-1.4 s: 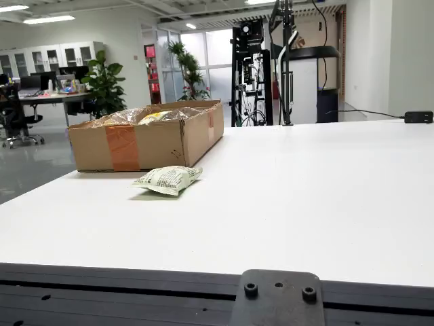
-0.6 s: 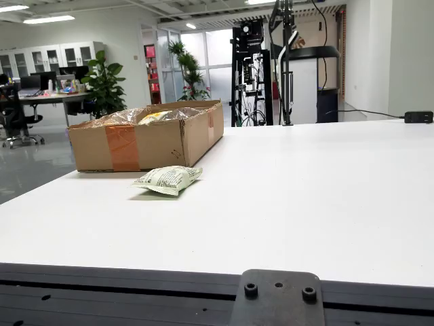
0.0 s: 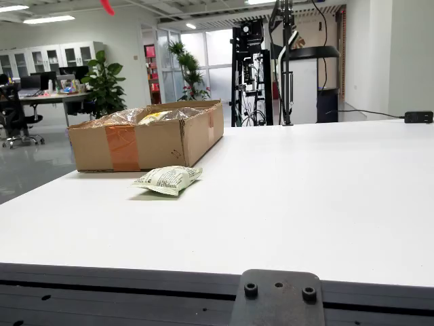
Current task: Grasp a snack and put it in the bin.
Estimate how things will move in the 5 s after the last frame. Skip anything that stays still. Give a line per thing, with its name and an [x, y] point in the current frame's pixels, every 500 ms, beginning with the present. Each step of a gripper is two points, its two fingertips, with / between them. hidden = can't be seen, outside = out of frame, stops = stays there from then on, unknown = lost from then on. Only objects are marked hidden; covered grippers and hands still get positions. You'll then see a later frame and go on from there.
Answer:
pale green snack packet: [167, 179] [167, 179] [167, 179] [167, 179] [167, 179] [167, 179] [167, 179] [167, 179] [167, 181] [171, 180] [180, 180]
robot gripper with red fingers: [113, 14]/[163, 0] [118, 52]/[170, 40] [123, 89]/[178, 80] [129, 122]/[184, 116] [134, 140]/[188, 134] [138, 155]/[190, 149] [140, 166]/[191, 161] [142, 177]/[192, 173] [144, 185]/[193, 181] [150, 187]/[192, 181] [162, 183]/[199, 178]

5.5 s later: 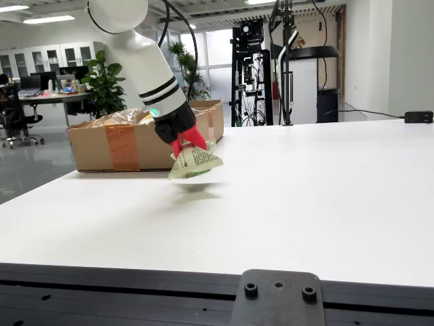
pale green snack packet: [195, 160] [197, 115] [180, 52] [163, 30] [160, 84] [163, 119] stops
robot gripper with red fingers: [177, 158]/[205, 149] [178, 115]/[203, 100] [172, 62]/[188, 40] [164, 43]/[170, 21] [159, 53]/[167, 29] [165, 55]/[177, 33] outside outside outside outside outside

